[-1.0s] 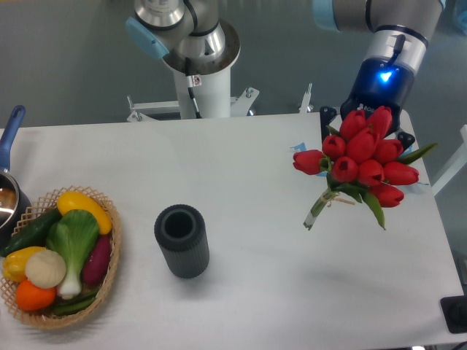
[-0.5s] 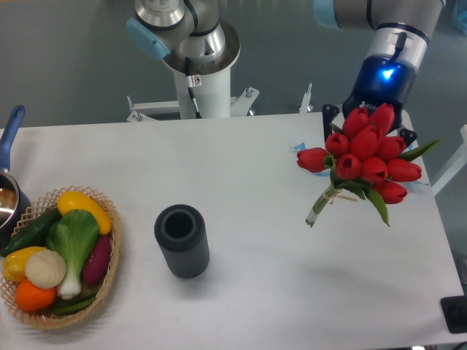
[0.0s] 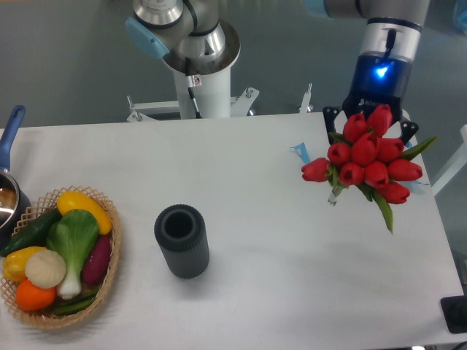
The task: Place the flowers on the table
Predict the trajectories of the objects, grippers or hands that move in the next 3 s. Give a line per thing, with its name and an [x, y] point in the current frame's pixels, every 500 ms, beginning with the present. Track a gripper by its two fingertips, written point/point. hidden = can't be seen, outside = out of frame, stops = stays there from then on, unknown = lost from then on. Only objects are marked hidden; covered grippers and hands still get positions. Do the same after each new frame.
red tulip bouquet: [366, 160] [350, 187] [340, 217] [329, 248] [321, 272] [320, 275] [320, 277]
gripper: [370, 180]/[345, 174] [361, 184]/[340, 181] [346, 218]/[329, 213] [340, 249]/[325, 242] [337, 262]/[323, 255] [353, 263]/[316, 244] [412, 220]/[368, 202]

